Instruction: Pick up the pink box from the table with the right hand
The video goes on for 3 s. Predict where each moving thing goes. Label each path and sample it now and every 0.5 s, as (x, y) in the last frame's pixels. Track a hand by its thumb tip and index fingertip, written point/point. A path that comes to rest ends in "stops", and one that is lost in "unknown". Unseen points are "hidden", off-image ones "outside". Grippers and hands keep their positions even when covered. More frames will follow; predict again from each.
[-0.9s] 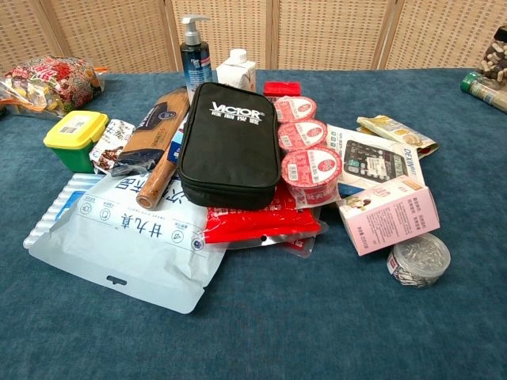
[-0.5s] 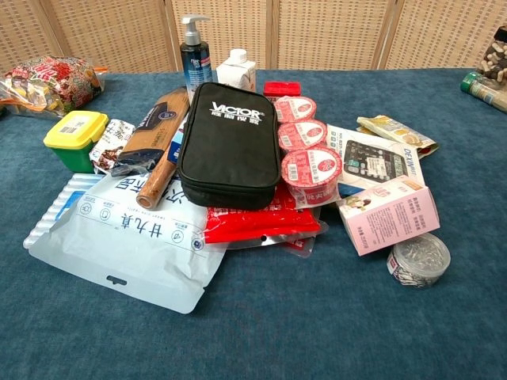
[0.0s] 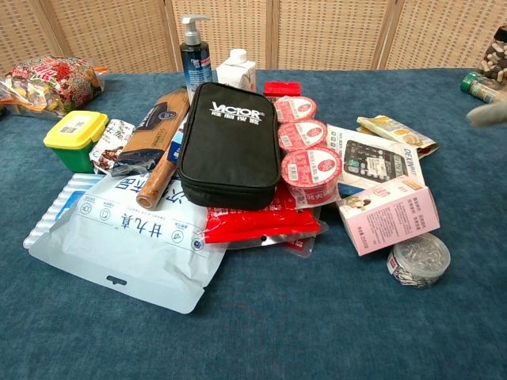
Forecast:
pink box: (388, 215) (388, 215) (388, 215) (388, 215) (380, 218) (417, 188) (463, 109)
right robot hand: (505, 234)/(468, 117) (463, 257)/(414, 147) (443, 249)/(399, 150) (419, 240)/(389, 139) (405, 241)/(392, 179) (443, 210)/(433, 146) (501, 136)/(488, 58)

